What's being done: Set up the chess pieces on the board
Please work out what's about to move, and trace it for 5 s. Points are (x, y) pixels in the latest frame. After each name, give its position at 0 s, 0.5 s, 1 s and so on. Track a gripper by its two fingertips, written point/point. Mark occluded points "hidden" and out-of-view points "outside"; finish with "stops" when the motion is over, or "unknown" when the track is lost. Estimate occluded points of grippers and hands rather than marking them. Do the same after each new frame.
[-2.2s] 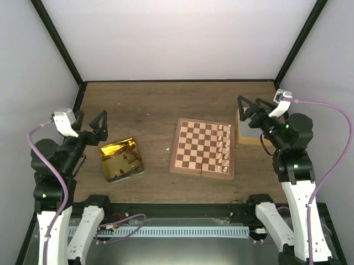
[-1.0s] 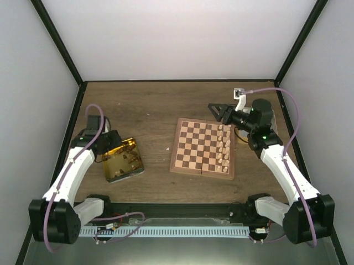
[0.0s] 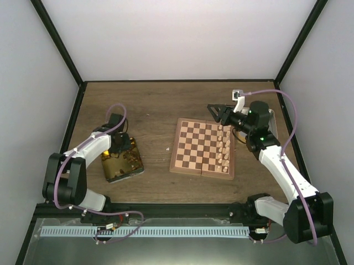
dark chess piece: hidden hidden (131, 140) (143, 132) hidden (180, 149) hidden hidden hidden hidden (180, 150)
robot's left gripper: (121, 147)/(126, 146) (121, 145)/(123, 144) (120, 134)/(122, 133) (160, 130)/(161, 130) (180, 145)/(181, 145) (176, 143)/(185, 146) (178, 147)/(183, 148) (180, 146)/(182, 146) (180, 146)/(182, 146) (180, 147)/(182, 147) (175, 145)/(186, 148)
robot's right gripper: (208, 106)/(214, 106) (208, 106)/(214, 105) (208, 105)/(214, 105) (209, 106)/(216, 106) (218, 107)/(227, 109) (221, 107)/(230, 110) stops

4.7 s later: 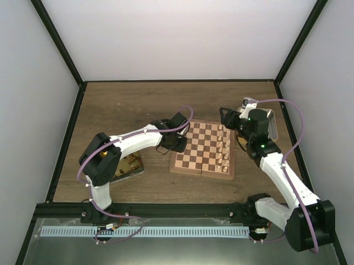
dark chess pawn: (125, 157) (125, 157) (125, 157) hidden hidden hidden hidden hidden hidden hidden (186, 152)
robot's left gripper: (178, 147)/(183, 148) (166, 135)/(179, 137) (120, 145)/(129, 142) (120, 154)/(126, 152) (124, 155)/(125, 154) (131, 137)/(133, 137) (186, 142)/(187, 142) (191, 151)/(193, 151) (187, 149)/(188, 149) (186, 149)/(190, 151) (187, 143)/(194, 146)
robot's right gripper: (220, 109)/(230, 112) (216, 111)/(225, 113) (211, 115)/(220, 117) (211, 115)/(219, 118) (211, 115)/(220, 118) (212, 115)/(221, 117) (222, 111)/(232, 114) (246, 106)/(259, 113) (240, 107)/(254, 114) stops

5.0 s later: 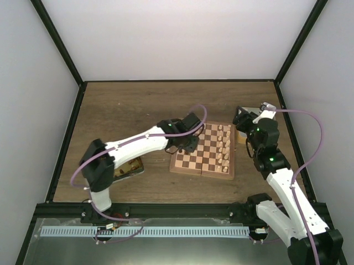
robot's left gripper: (186, 141)/(193, 144) (138, 139)/(142, 139) (129, 153)/(133, 153) (132, 155)/(136, 154) (132, 155)/(133, 155) (130, 145)/(131, 145) (152, 136)/(153, 136) (181, 153)/(182, 154) (187, 156)/(188, 156) (186, 155)/(187, 156) (182, 155)/(188, 157)
robot's right gripper: (237, 107)/(250, 113) (230, 112)/(242, 117) (233, 116)/(243, 123) (238, 119)/(248, 127) (238, 118)/(248, 125) (232, 120)/(244, 125) (226, 122)/(236, 127) (238, 122)/(250, 127) (240, 123)/(253, 129) (239, 123)/(252, 129) (236, 124)/(249, 129)

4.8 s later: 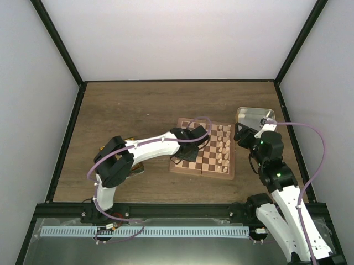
tall dark chess piece: hidden hidden hidden (129, 151) (129, 151) hidden hidden (130, 149) (136, 144) (154, 137) (170, 134)
robot's left gripper: (185, 154)/(188, 155) (178, 148)/(185, 149) (123, 145)/(132, 142) (111, 148)/(122, 141) (113, 149)/(124, 143) (119, 151)/(126, 148) (122, 154)/(127, 152) (123, 154)/(125, 153) (127, 149)/(129, 147) (155, 139)/(157, 138) (176, 133)/(178, 134)
robot's right gripper: (237, 124)/(249, 129) (236, 124)/(248, 130) (231, 124)/(243, 130) (229, 122)/(241, 128) (230, 120)/(241, 126) (230, 120)/(241, 126) (229, 120)/(240, 126) (227, 120)/(238, 126) (212, 123)/(221, 126) (184, 130)/(190, 132) (181, 120)/(186, 121)

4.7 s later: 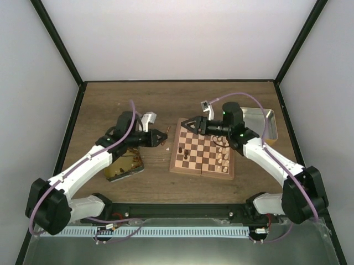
tall dark chess piece: (165, 136) (172, 133) (178, 131) (180, 130) (183, 127) (192, 117) (190, 125) (180, 139) hidden hidden hidden
robot's left gripper: (165, 136)/(167, 136) (178, 134)/(179, 134) (179, 129)/(180, 130) (178, 132)/(180, 133) (179, 133)/(180, 134) (173, 129)/(175, 130) (165, 131)/(168, 131) (158, 124)/(161, 124) stops
robot's right gripper: (181, 124)/(187, 126) (181, 123)/(186, 124) (181, 126)/(184, 126) (181, 124)/(184, 125) (182, 124)/(184, 125) (192, 114)/(193, 114) (192, 121)/(194, 121) (179, 143)/(181, 142) (180, 141)/(182, 140) (179, 141)/(182, 140) (175, 131)/(185, 128)

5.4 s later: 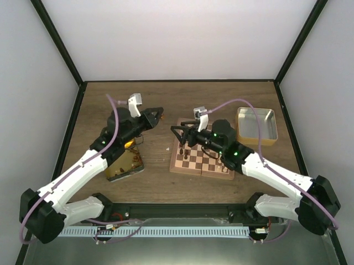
brown chess piece: (161, 116) (163, 112) (164, 109) (163, 110) (163, 113) (168, 129) (175, 147) (179, 155) stops
robot's left gripper: (161, 110)/(163, 109) (164, 100)/(164, 99) (163, 102)/(162, 101) (162, 104)/(161, 104) (163, 106)/(162, 105) (144, 112)/(153, 110) (112, 110)/(131, 107) (108, 113)/(128, 110) stops
robot's right gripper: (171, 128)/(181, 124) (168, 119)/(172, 116) (164, 113)/(165, 111) (164, 112)/(164, 111) (165, 113)/(165, 113) (168, 121)/(169, 121) (176, 151)/(178, 151) (180, 155)/(182, 154) (181, 158)/(183, 157) (180, 158)/(184, 157) (179, 157)/(181, 156)

